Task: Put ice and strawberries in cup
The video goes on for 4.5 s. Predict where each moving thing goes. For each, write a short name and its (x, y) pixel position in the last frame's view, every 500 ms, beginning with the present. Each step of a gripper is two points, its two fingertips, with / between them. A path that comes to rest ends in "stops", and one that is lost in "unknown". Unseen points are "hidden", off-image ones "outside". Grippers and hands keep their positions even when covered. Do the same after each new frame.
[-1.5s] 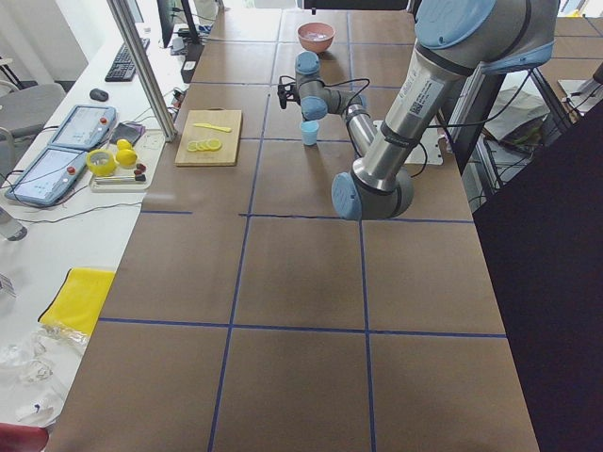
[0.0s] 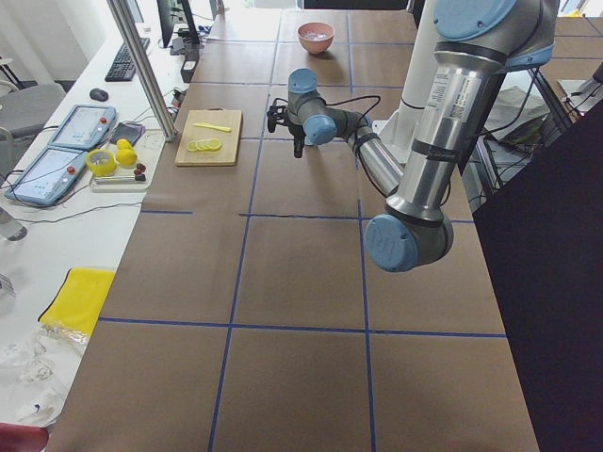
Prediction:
black robot gripper: (298, 157)/(299, 154) (284, 229)/(279, 225) (271, 298)/(260, 293) (274, 315)/(266, 311) (276, 327)/(270, 324) (276, 332)/(271, 329) (277, 336)/(272, 334) (278, 341)/(273, 338) (280, 343)/(277, 340) (282, 345)/(279, 342)

